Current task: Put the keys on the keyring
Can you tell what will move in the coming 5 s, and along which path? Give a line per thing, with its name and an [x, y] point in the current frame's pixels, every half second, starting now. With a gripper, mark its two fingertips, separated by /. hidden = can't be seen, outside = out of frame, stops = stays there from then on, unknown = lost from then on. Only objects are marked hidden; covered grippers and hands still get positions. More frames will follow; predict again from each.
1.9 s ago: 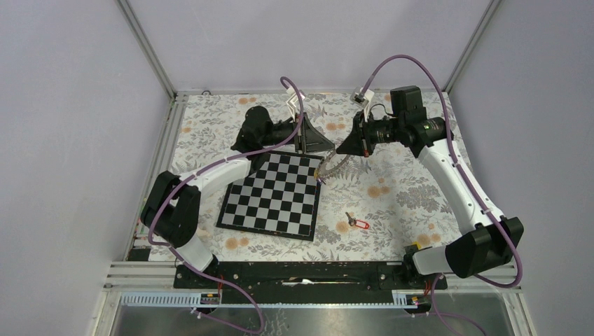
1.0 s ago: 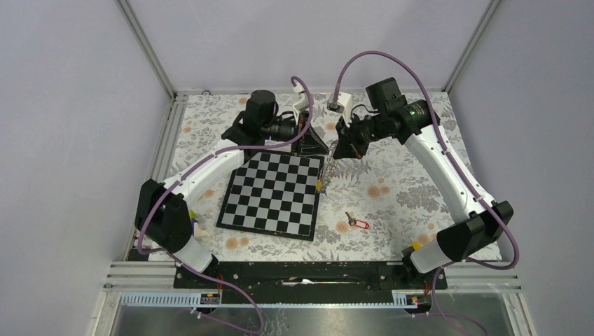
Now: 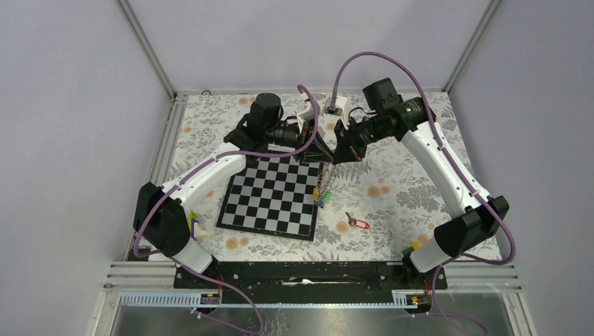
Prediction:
large metal keyring with coloured tags: [324, 182] [324, 182] [324, 180] [325, 176] [330, 163] [325, 166] [324, 165] [329, 166] [327, 172] [325, 177] [327, 181]
robot's left gripper: [334, 155]/[334, 159] [332, 154]/[332, 159] [331, 156]/[331, 159] [331, 160]/[331, 160] [328, 143]/[328, 143] [327, 143]/[327, 143] [328, 143]/[328, 143] [329, 145]/[329, 145] [329, 145]/[329, 145] [331, 147]/[331, 151] [331, 152]/[331, 157]
robot's right gripper: [331, 162]/[331, 162] [332, 164]/[332, 164] [332, 164]/[332, 164] [332, 164]/[332, 164] [335, 148]/[338, 140] [331, 148]/[333, 143] [330, 148]/[330, 145] [329, 149]/[329, 148] [330, 150]/[330, 150] [332, 159]/[332, 159] [334, 164]/[334, 164]

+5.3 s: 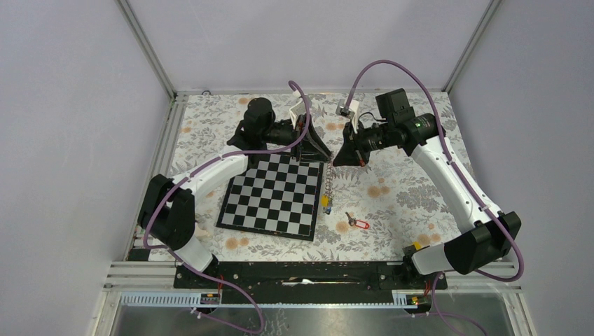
large metal keyring with coloured tags: [329, 183] [327, 180] [326, 179] [326, 178] [325, 178] [323, 179] [318, 179] [311, 176] stops
robot's left gripper: [332, 154]/[331, 159] [332, 157]/[331, 159] [332, 157]/[331, 159] [331, 158]/[331, 158] [328, 162]/[328, 162] [325, 163]/[325, 163] [319, 162]/[319, 162] [310, 156]/[310, 156] stops
robot's right gripper: [333, 163]/[333, 163] [332, 162]/[332, 162] [332, 159]/[332, 159] [333, 160]/[333, 160] [338, 163]/[342, 153] [352, 178]/[360, 167] [363, 216]/[371, 205] [354, 224]/[360, 213] [352, 223]/[357, 214] stops

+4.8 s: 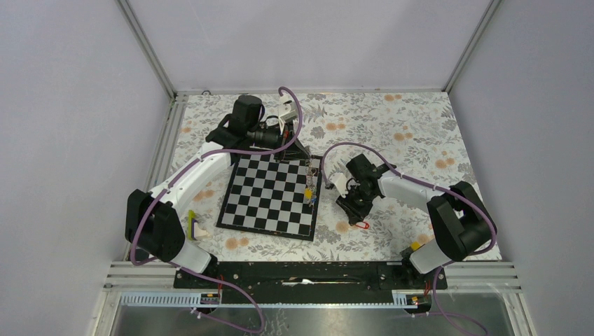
key with red tag: [358, 223] [356, 220] [354, 217] [353, 215] [353, 215] [352, 212] [350, 203] [347, 194] [340, 181] [329, 179] [324, 178]
robot's left gripper: [310, 157]/[310, 157] [310, 156]/[310, 156] [310, 156]/[310, 156] [310, 157]/[310, 157] [310, 157]/[310, 157] [309, 156]/[309, 156] [309, 156]/[309, 157] [309, 156]/[309, 156] [310, 157]/[310, 157] [316, 160]/[316, 160] [319, 167]/[319, 167]
robot's right gripper: [352, 222]/[354, 218] [354, 216]/[355, 214] [356, 212]/[356, 212] [356, 211]/[356, 211] [355, 212]/[356, 211] [355, 212]/[356, 211] [356, 212]/[356, 212] [354, 206]/[354, 206] [344, 182]/[344, 182] [333, 168]/[333, 168] [328, 172]/[328, 172]

